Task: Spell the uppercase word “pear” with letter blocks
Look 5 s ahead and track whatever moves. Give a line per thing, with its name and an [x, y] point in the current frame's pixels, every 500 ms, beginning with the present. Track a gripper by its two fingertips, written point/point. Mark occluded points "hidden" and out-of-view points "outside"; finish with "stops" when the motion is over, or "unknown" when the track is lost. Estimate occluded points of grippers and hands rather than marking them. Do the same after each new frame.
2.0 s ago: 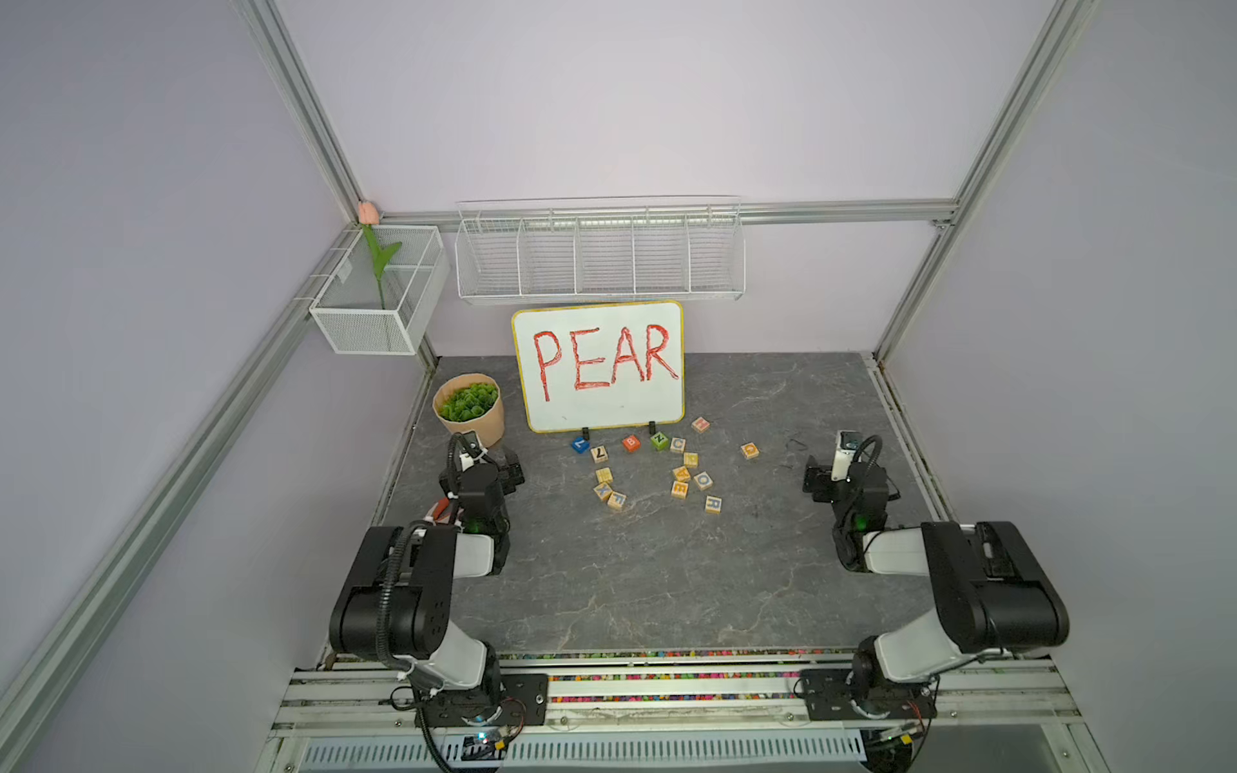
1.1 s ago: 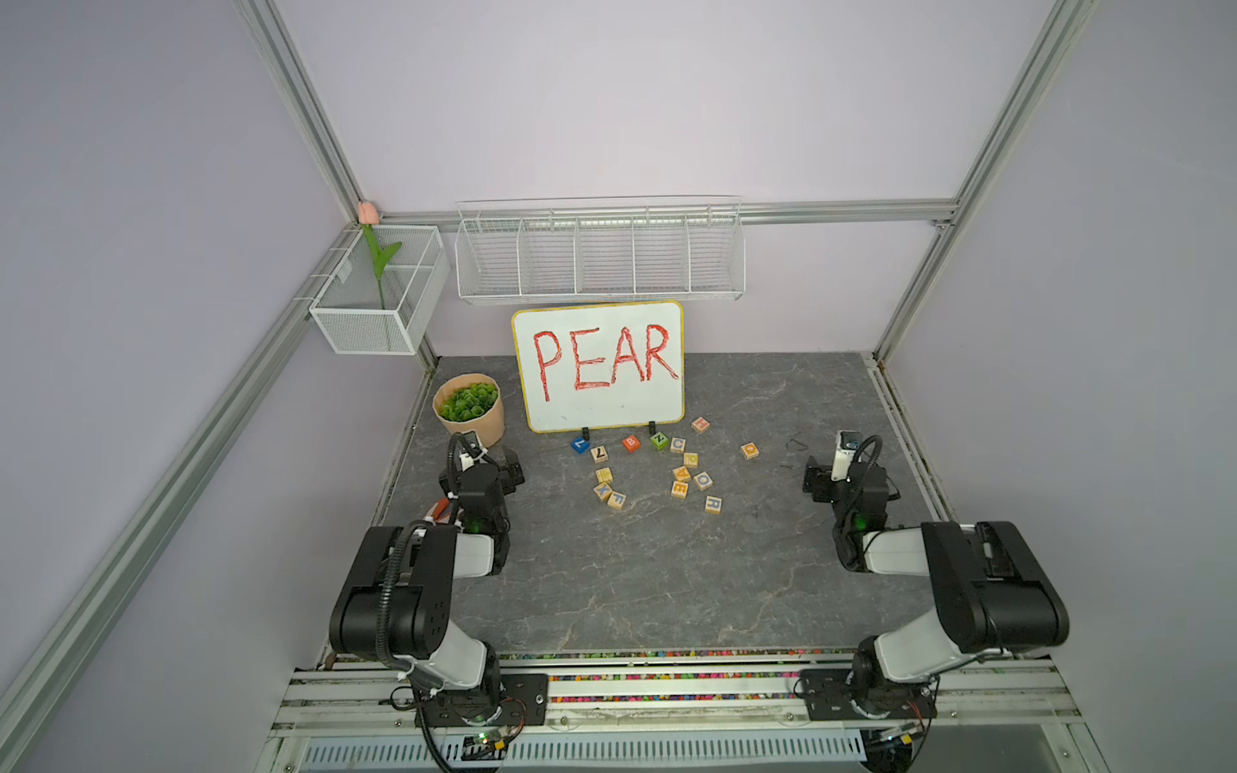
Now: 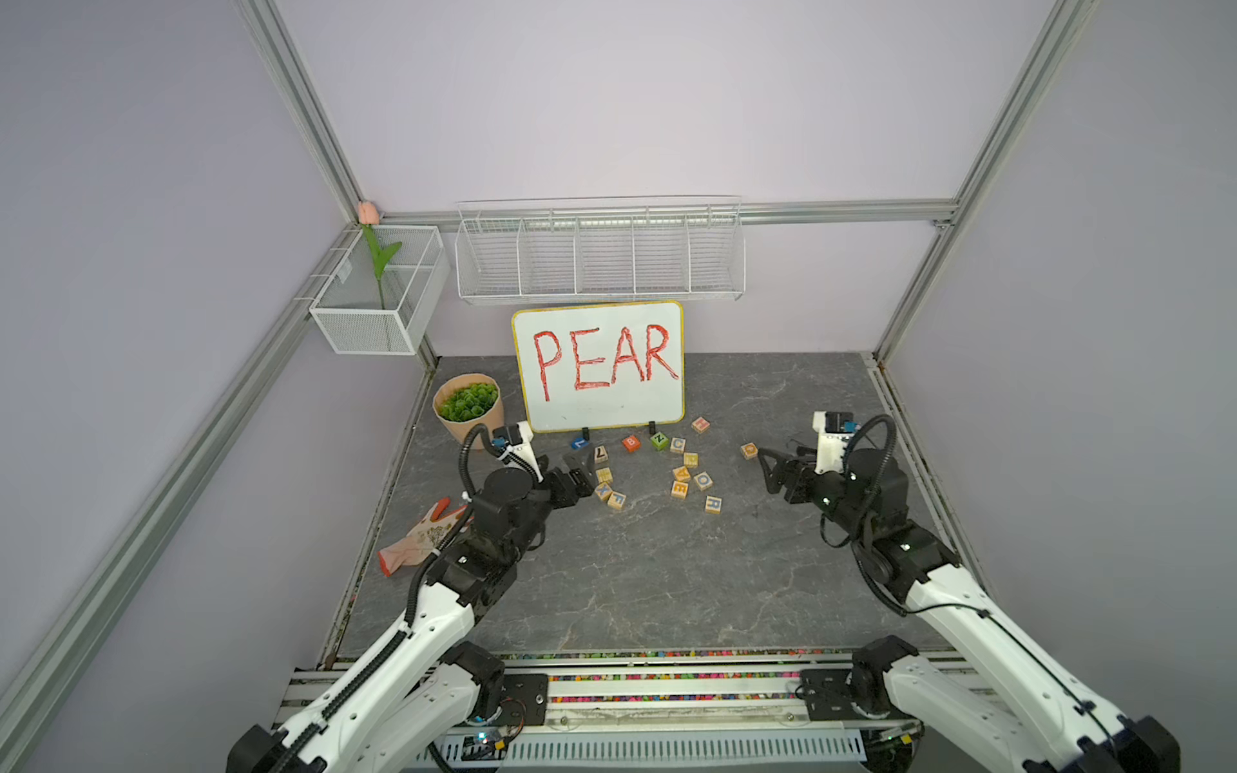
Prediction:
robot's left gripper: [548, 459]/[590, 447] [603, 479]/[641, 464] [621, 451]/[666, 445] [614, 463]/[662, 468] [587, 474]/[634, 472] [593, 469]/[639, 465] [628, 453]/[672, 454] [666, 454]/[704, 457] [679, 456]/[706, 459] [683, 459]/[699, 461] [684, 458]/[695, 459]
robot's right gripper: [761, 451]/[797, 447] [728, 474]/[760, 477] [759, 455]/[800, 469] [759, 463]/[801, 473] [742, 455]/[782, 463] [740, 455]/[781, 462] [743, 456]/[783, 463] [752, 453]/[795, 461] [758, 464]/[801, 471] stops

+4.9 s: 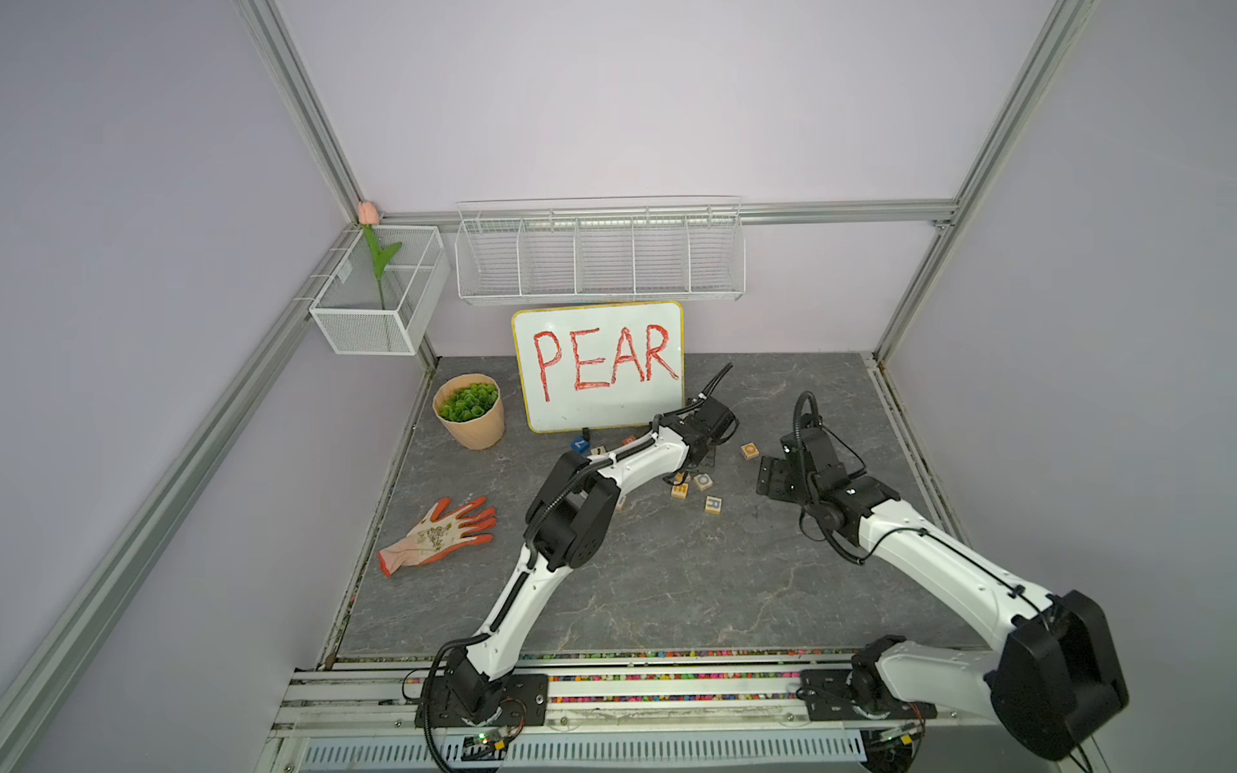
robot's left gripper: [684, 459]/[696, 461] [652, 453]/[665, 452] [613, 533]/[626, 529] [616, 542]/[636, 535] [620, 549]/[643, 542] [634, 554]/[659, 548] [627, 542]/[655, 537] [627, 505]/[662, 507] [664, 481]/[694, 488] [669, 491]/[694, 495] [674, 492]/[689, 494]

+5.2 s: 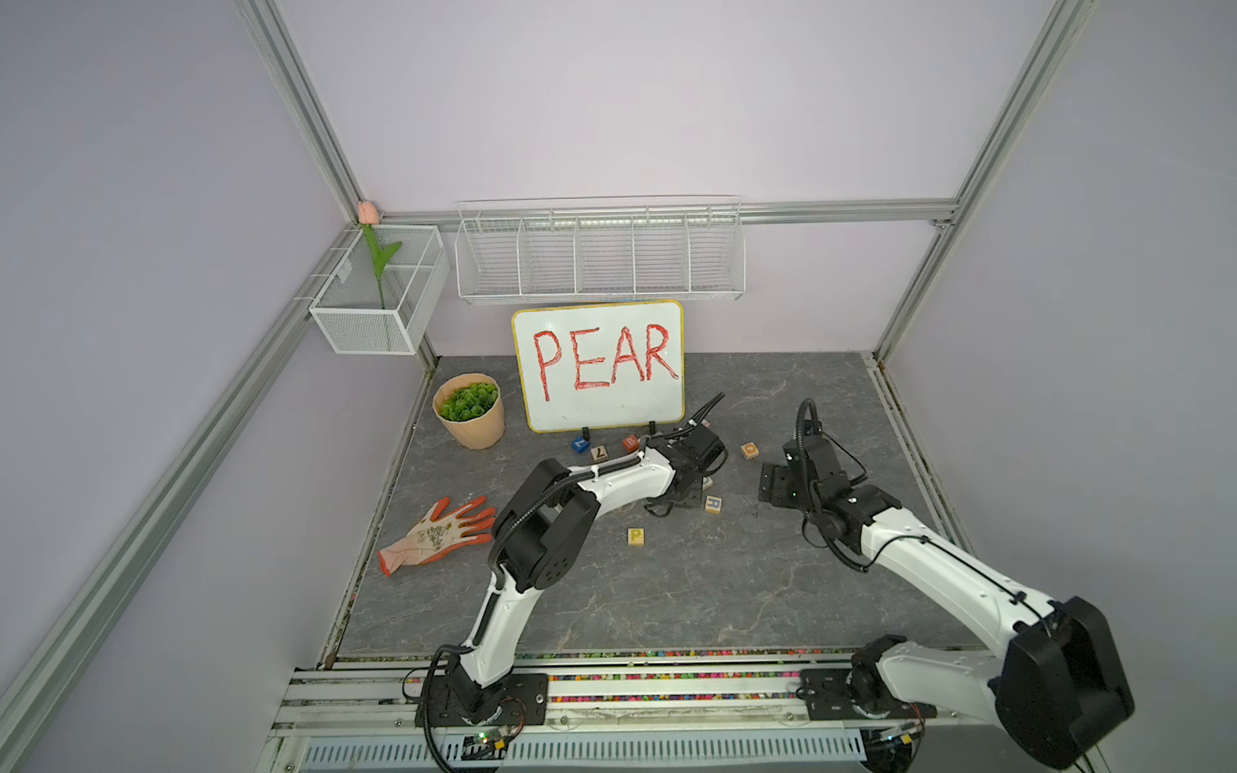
robot's left gripper: [670, 495]/[682, 497] [652, 521]/[665, 522] [654, 529]/[679, 531] [665, 534]/[688, 538] [662, 514]/[686, 523] [663, 516]/[683, 526] [663, 522]/[677, 526] [647, 536]/[661, 538] [643, 538]/[663, 539] [647, 522]/[672, 525] [659, 472]/[686, 472]
robot's right gripper: [764, 471]/[808, 477] [764, 475]/[808, 480] [765, 476]/[810, 481] [766, 480]/[810, 485] [766, 480]/[811, 485] [768, 479]/[813, 485] [767, 479]/[812, 485] [723, 484]/[757, 474] [714, 490]/[747, 477] [717, 485]/[751, 473] [735, 475]/[773, 466]

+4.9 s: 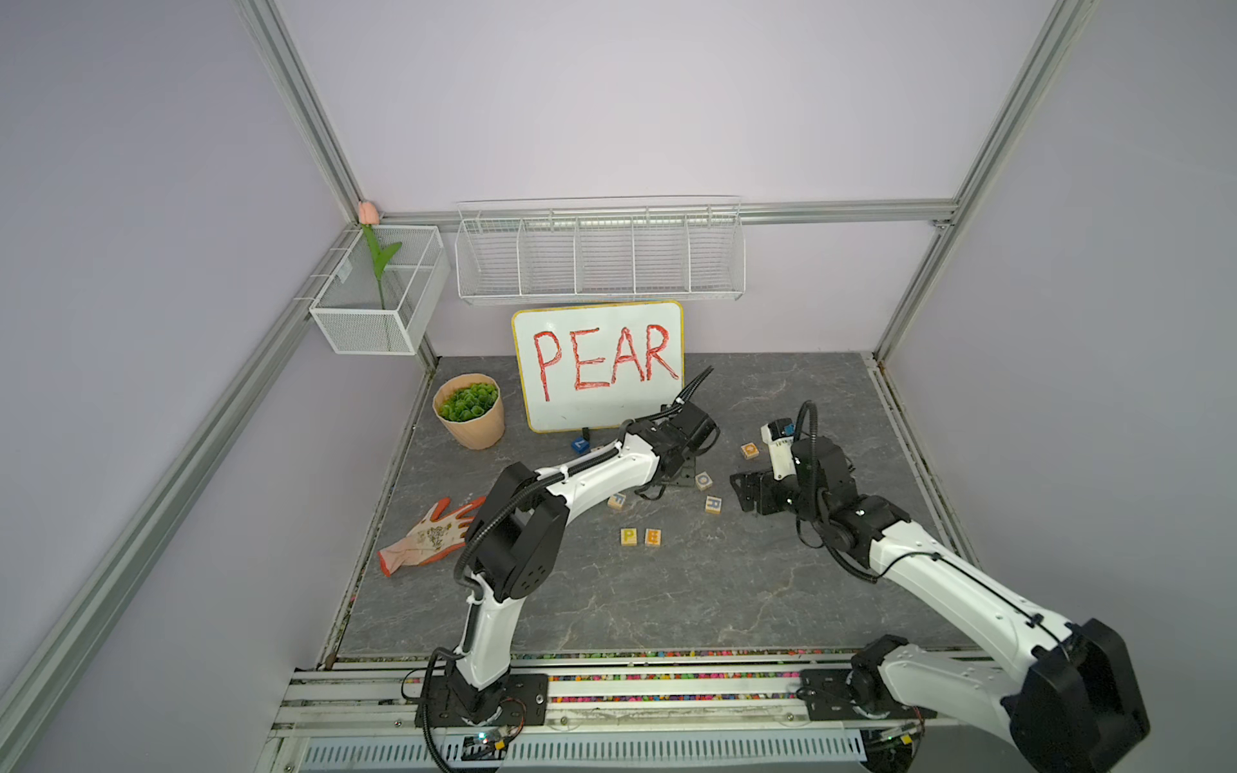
robot's left gripper: [657, 472]/[684, 474] [670, 474]/[696, 475] [670, 477]/[689, 477] [664, 493]/[675, 497] [676, 528]/[687, 536] [671, 527]/[689, 543] [677, 502]/[705, 516] [667, 520]/[697, 516] [669, 542]/[695, 533] [674, 536]/[698, 526] [672, 530]/[693, 524]

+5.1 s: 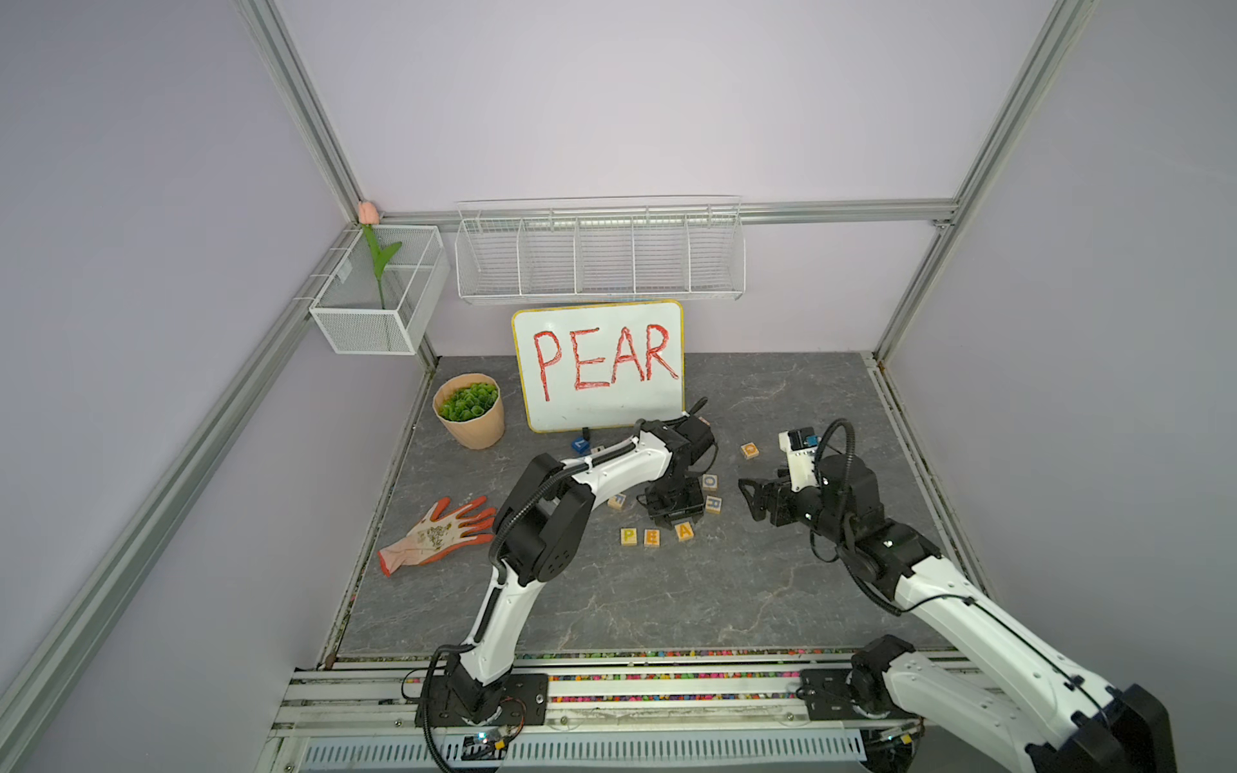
robot's left gripper: [673, 529]/[695, 523] [674, 532]/[693, 530] [672, 534]/[688, 534] [662, 542]/[678, 541] [661, 538]/[677, 538] [662, 532]/[681, 532] [678, 497]/[704, 499] [691, 489]/[720, 493] [702, 502]/[731, 507] [704, 513]/[732, 517] [714, 519]/[743, 523]
robot's right gripper: [740, 481]/[777, 471] [739, 482]/[776, 472] [740, 482]/[777, 472] [738, 485]/[776, 475] [739, 485]/[776, 475] [738, 485]/[775, 475] [748, 481]/[788, 475] [778, 479]/[821, 484] [790, 481]/[835, 488] [793, 483]/[838, 490] [799, 483]/[845, 491]

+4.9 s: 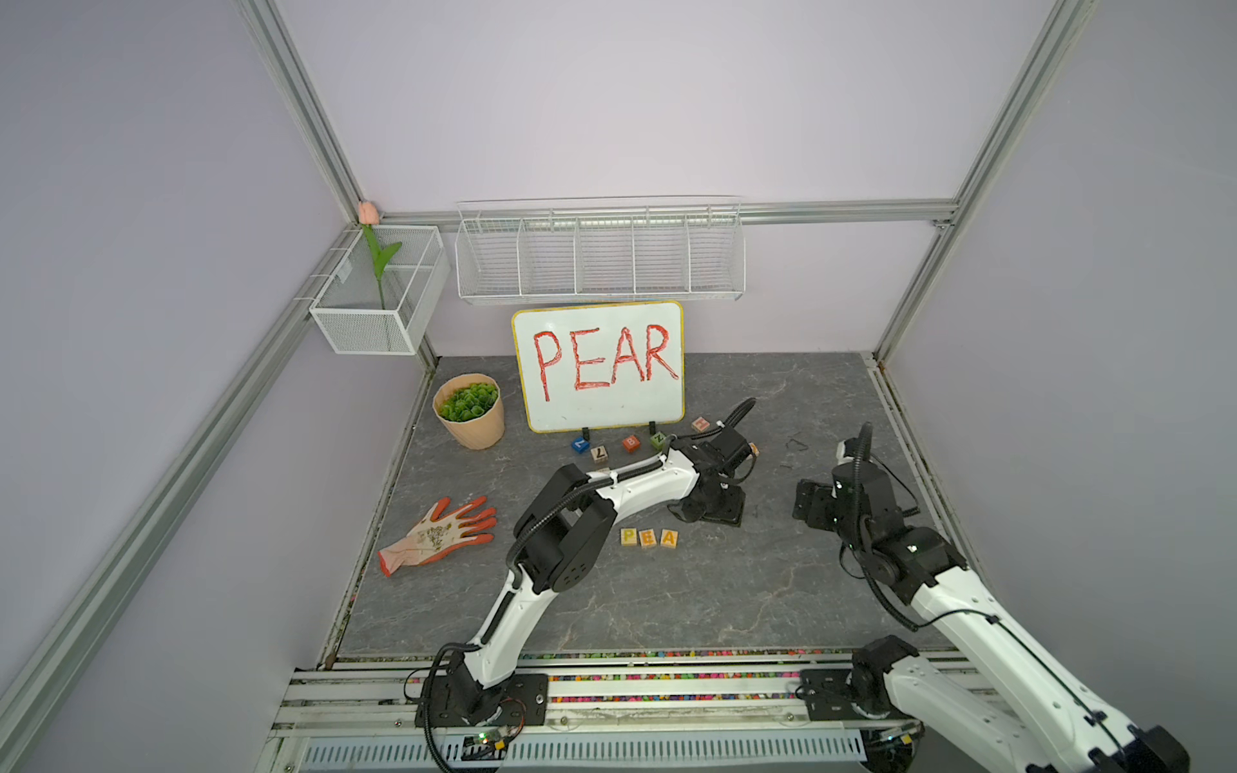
robot's left gripper: [711, 519]/[740, 523] [720, 511]/[749, 515] [714, 491]/[743, 498] [708, 497]/[732, 504] [711, 500]/[727, 505] [709, 499]/[727, 504] [707, 503]/[720, 506] [697, 524]/[710, 527] [689, 541]/[702, 542] [684, 542]/[697, 544] [678, 542]/[694, 543]

